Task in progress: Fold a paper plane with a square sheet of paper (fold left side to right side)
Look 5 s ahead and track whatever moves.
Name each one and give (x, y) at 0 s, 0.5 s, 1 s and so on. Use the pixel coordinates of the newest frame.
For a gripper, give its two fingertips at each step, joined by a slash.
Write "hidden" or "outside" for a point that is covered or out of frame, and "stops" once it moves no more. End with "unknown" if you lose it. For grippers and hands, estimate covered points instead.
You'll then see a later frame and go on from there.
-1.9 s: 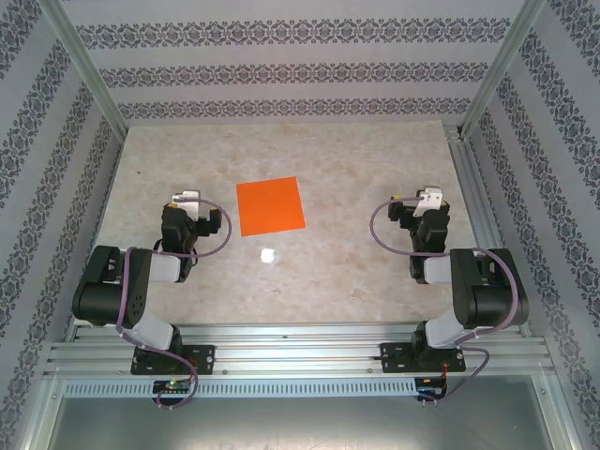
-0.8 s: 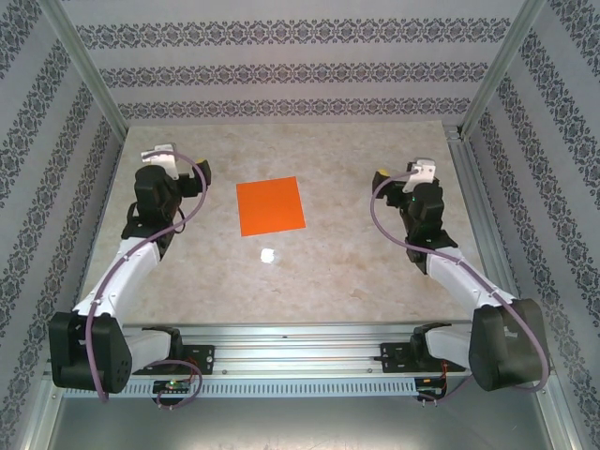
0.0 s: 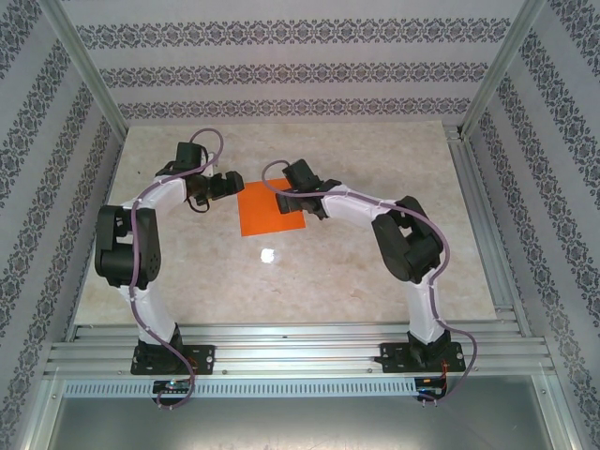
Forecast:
orange square paper sheet: (271, 205) (272, 206) (276, 209) (278, 210) (278, 210) (279, 210) (280, 209) (280, 209) (291, 201) (318, 180) (317, 166)
robot's left gripper: (216, 196)/(240, 187) (222, 196)/(243, 187) (235, 191)/(252, 183) (238, 200)/(255, 192) (244, 210)/(261, 203) (248, 214)/(264, 208) (249, 214)/(265, 208) (252, 216)/(268, 210) (236, 198)/(254, 192) (233, 192)/(245, 180) (257, 163)/(259, 158)
robot's right gripper: (285, 200)/(312, 193) (288, 212)/(314, 204) (293, 218)/(320, 210) (293, 196)/(319, 194) (290, 190)/(315, 188) (290, 194)/(314, 193) (286, 196)/(310, 194) (284, 202)/(298, 202) (294, 186)/(299, 187) (321, 164)/(324, 166) (321, 149)/(321, 150)

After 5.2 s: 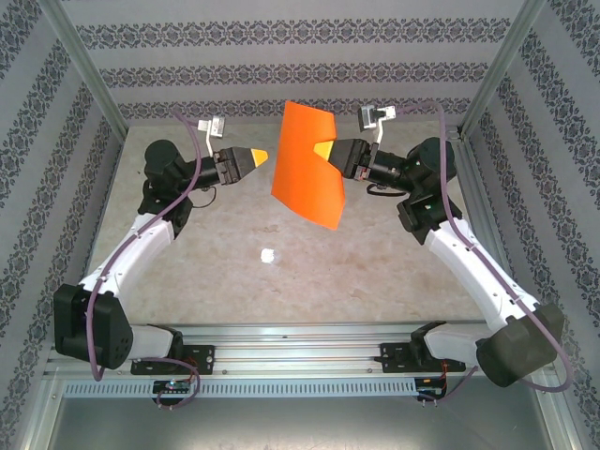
orange square paper sheet: (308, 164) (306, 162) (296, 183) (284, 209) (272, 235) (269, 234) (272, 234) stops
robot's left gripper: (265, 157)/(266, 156) (276, 161)/(276, 161) (275, 165)/(275, 165) (266, 200)/(266, 200) (250, 230)/(250, 230) (251, 227)/(251, 227) (255, 226)/(256, 226) (256, 226)/(257, 226) (257, 226)/(257, 226) (239, 202)/(253, 202) (259, 226)/(267, 222)
robot's right gripper: (315, 150)/(314, 151) (313, 150)/(312, 150) (324, 150)/(325, 154) (364, 177)/(389, 187) (338, 206)/(358, 216) (284, 195)/(296, 205) (254, 188)/(264, 197) (258, 199)/(263, 203) (262, 202)/(262, 202) (267, 208)/(267, 208) (275, 212)/(275, 212)

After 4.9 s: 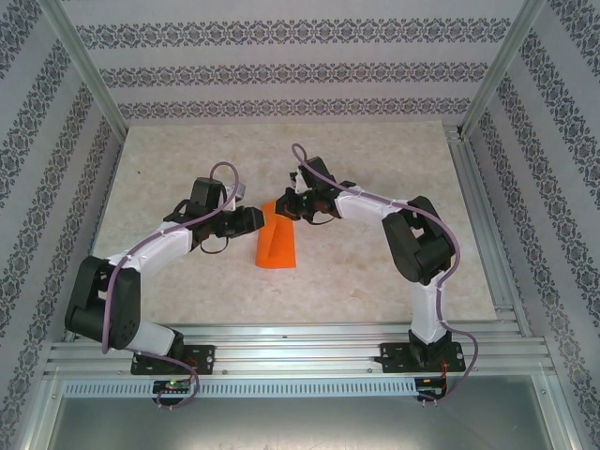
robot's left gripper: (258, 225)/(266, 222) (251, 231)/(270, 227) (251, 236)/(272, 232) (252, 240)/(275, 238) (252, 240)/(276, 239) (252, 240)/(277, 241) stops
robot's right gripper: (275, 213)/(275, 213) (277, 211)/(277, 211) (280, 214)/(280, 214) (284, 216)/(284, 216) (288, 218)/(288, 218) (290, 219)/(290, 219) stops

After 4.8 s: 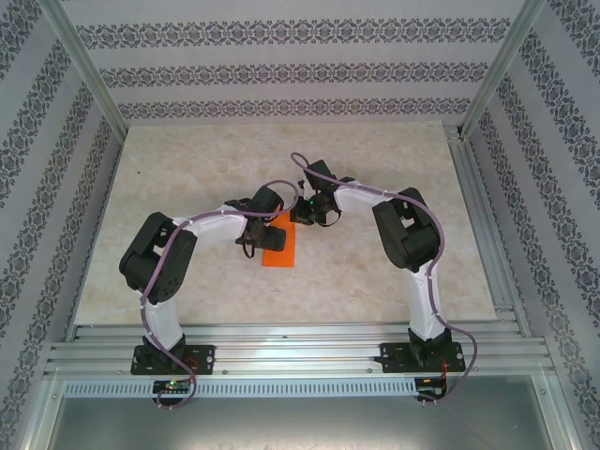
robot's left gripper: (251, 241)/(277, 245) (252, 241)/(277, 246) (252, 241)/(277, 246) (251, 241)/(276, 245) (251, 241)/(276, 245) (252, 241)/(276, 245) (252, 241)/(276, 245) (252, 241)/(275, 245) (252, 241)/(275, 245) (246, 245)/(271, 247) (271, 234)/(283, 231)
robot's right gripper: (292, 221)/(292, 221) (290, 221)/(293, 222) (290, 218)/(291, 218) (291, 220)/(291, 220) (291, 220)/(291, 220) (289, 219)/(292, 220) (297, 212)/(305, 214) (291, 225)/(293, 225) (289, 231)/(290, 231) stops

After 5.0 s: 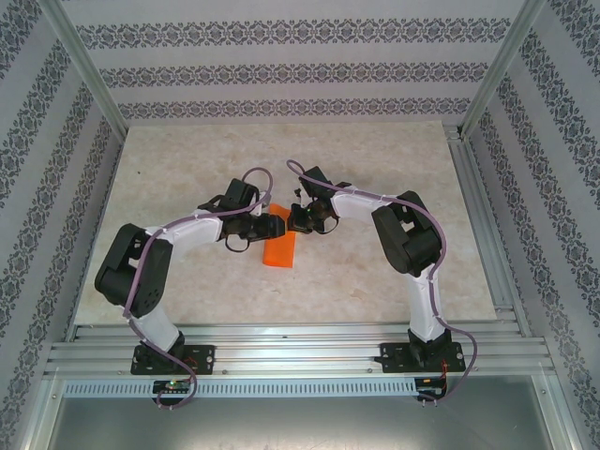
robot's left gripper: (271, 234)/(283, 232) (276, 238)/(285, 236) (270, 241)/(280, 239) (270, 241)/(279, 240) (270, 241)/(279, 240) (270, 241)/(279, 240) (267, 246)/(278, 244) (263, 254)/(275, 253) (263, 265)/(274, 264) (263, 273)/(274, 272) (259, 255)/(270, 253)
robot's right gripper: (290, 231)/(291, 231) (289, 231)/(290, 231) (290, 231)/(290, 232) (289, 231)/(290, 231) (282, 220)/(283, 220) (278, 224)/(279, 224) (278, 227)/(279, 227) stops

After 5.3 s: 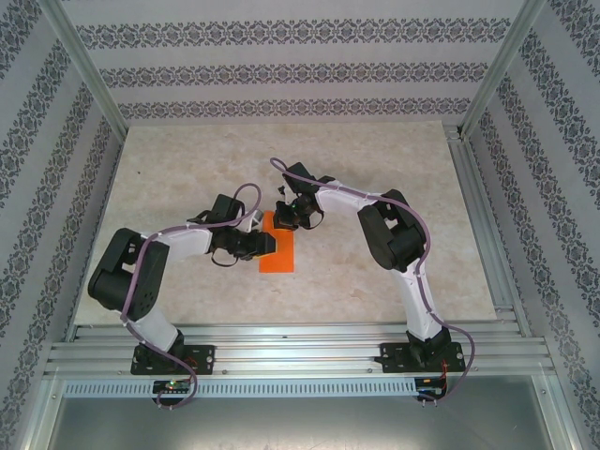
robot's left gripper: (269, 253)/(277, 250) (269, 256)/(276, 253) (269, 256)/(276, 253) (269, 256)/(276, 253) (268, 254)/(277, 251) (270, 242)/(279, 239) (272, 233)/(280, 230) (274, 230)/(283, 226) (277, 225)/(286, 220) (251, 198)/(259, 194) (261, 243)/(268, 240)
robot's right gripper: (277, 229)/(277, 229) (277, 228)/(279, 228) (289, 236)/(290, 236) (281, 258)/(281, 258) stops

